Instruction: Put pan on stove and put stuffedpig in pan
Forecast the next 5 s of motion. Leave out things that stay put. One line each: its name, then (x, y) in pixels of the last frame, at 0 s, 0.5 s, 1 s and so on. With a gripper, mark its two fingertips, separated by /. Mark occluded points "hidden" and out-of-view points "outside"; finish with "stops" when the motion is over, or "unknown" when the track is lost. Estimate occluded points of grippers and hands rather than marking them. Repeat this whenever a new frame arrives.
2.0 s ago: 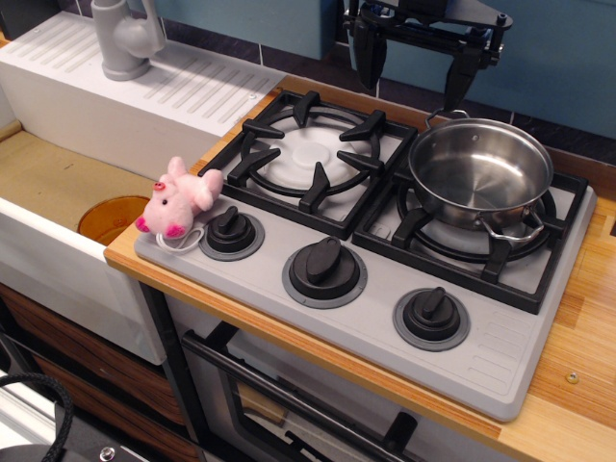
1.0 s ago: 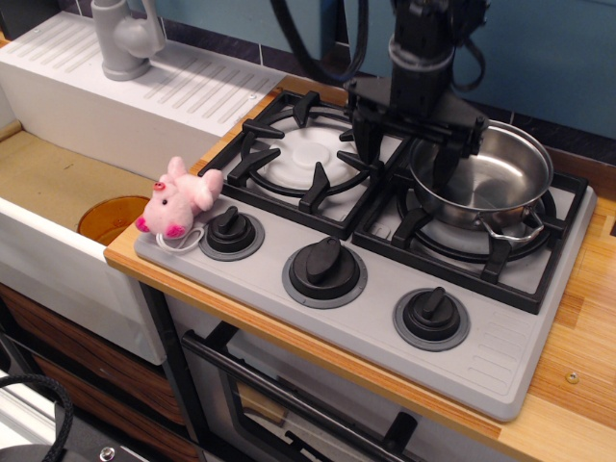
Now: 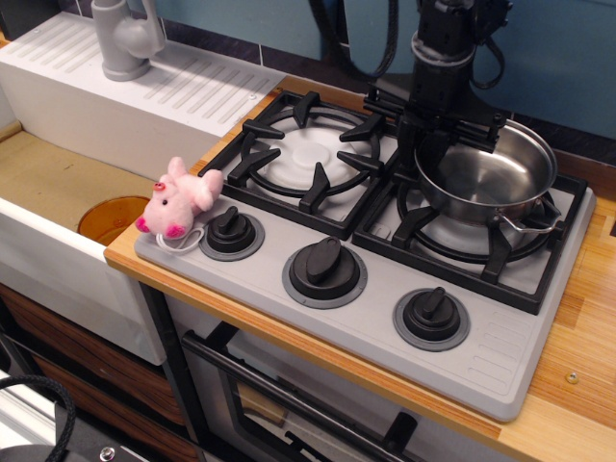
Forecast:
steel pan: (485, 172) (463, 153) (451, 80) (354, 51) (322, 64) (310, 92) (281, 113) stops
black robot gripper: (407, 167)/(424, 173) (392, 130)/(410, 135) (380, 49)/(398, 52) (287, 24)/(302, 29) (260, 40)/(272, 48) (249, 66)/(262, 75) (238, 65)/(280, 89) (229, 47)/(287, 77) (244, 0)/(306, 25) (234, 9)/(297, 36) (181, 54)/(246, 91)

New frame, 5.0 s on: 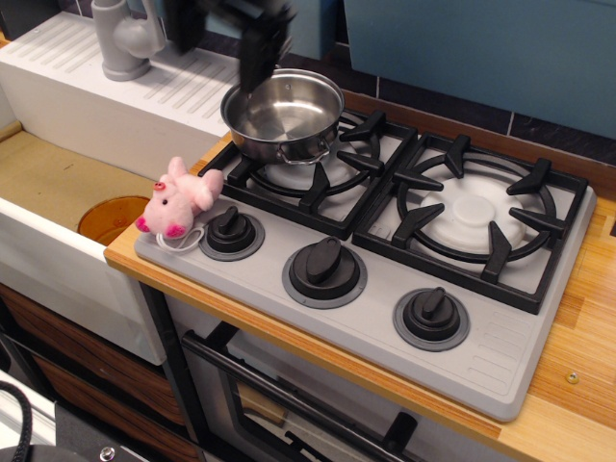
pink stuffed pig: (179, 200) (179, 200) (179, 200) (175, 200) (169, 197) (166, 71) (231, 4) (259, 71) (275, 112) stops
black robot gripper: (181, 54)/(246, 91) (136, 141)/(200, 184) (137, 174)/(197, 216) (139, 188)/(192, 226) (147, 197)/(183, 222) (145, 75)/(181, 99) (214, 6)/(240, 30) (226, 10)/(274, 44) (234, 12)/(295, 52) (264, 17)/(332, 42) (285, 41)/(353, 64)

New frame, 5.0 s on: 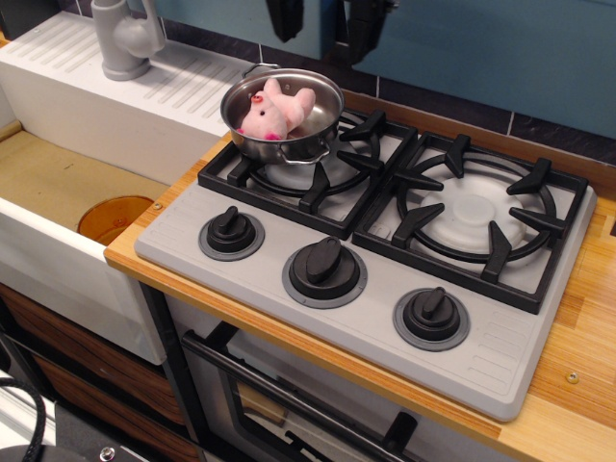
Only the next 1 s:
black robot gripper: (285, 41)/(353, 64) (299, 47)/(369, 70) (313, 53)/(384, 76)

